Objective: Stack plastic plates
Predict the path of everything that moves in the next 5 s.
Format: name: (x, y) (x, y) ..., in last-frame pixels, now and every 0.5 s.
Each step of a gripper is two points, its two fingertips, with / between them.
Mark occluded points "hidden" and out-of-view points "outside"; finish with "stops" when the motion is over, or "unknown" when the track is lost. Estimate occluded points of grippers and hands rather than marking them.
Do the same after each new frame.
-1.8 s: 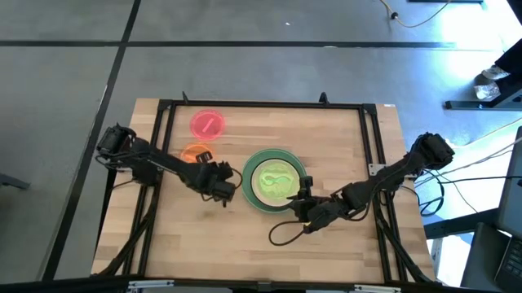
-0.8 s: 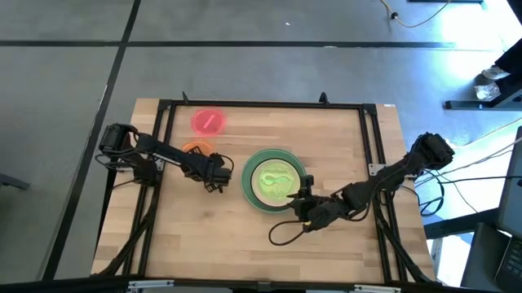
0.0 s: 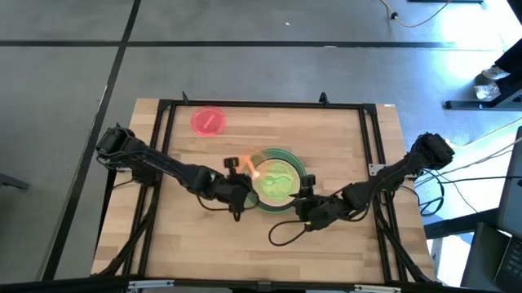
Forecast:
orange plastic plate: (251, 163) (272, 175) (277, 180) stops
robot's left gripper: (248, 180)/(248, 180) (265, 191)/(265, 191) (270, 197)/(270, 197) (270, 195)/(269, 197) (260, 193)/(259, 198) (236, 168)/(237, 173) (234, 152)/(235, 157) (218, 145)/(219, 149) (212, 133)/(214, 136) (210, 135)/(211, 138) (215, 138)/(215, 139)
robot's right gripper: (290, 203)/(290, 197) (301, 203)/(301, 197) (306, 199)/(306, 193) (305, 199)/(306, 193) (305, 199)/(306, 193) (305, 199)/(306, 193) (305, 199)/(306, 193) (305, 199)/(306, 193) stops

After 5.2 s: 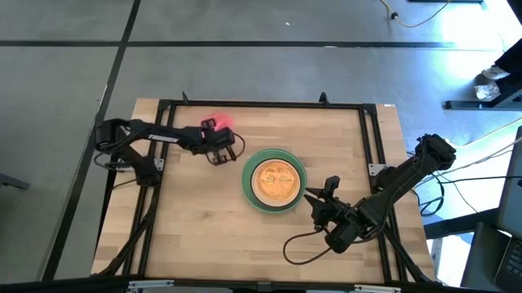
pink plastic plate: (219, 125) (256, 145) (273, 173) (275, 179) stops
robot's left gripper: (221, 140)/(221, 140) (251, 160)/(251, 160) (264, 194)/(264, 194) (266, 191)/(266, 192) (262, 187)/(261, 192) (249, 174)/(249, 179) (228, 164)/(228, 167) (217, 163)/(217, 163) (216, 163)/(216, 163) (209, 156)/(209, 156) (207, 160)/(207, 160)
robot's right gripper: (305, 194)/(306, 189) (304, 194)/(306, 189) (305, 194)/(306, 188) (305, 195)/(306, 189) (305, 195)/(306, 189) (315, 184)/(317, 178) (322, 179)/(323, 173) (323, 176)/(323, 176) (323, 169)/(323, 169) (324, 160)/(324, 160) (325, 158)/(325, 158)

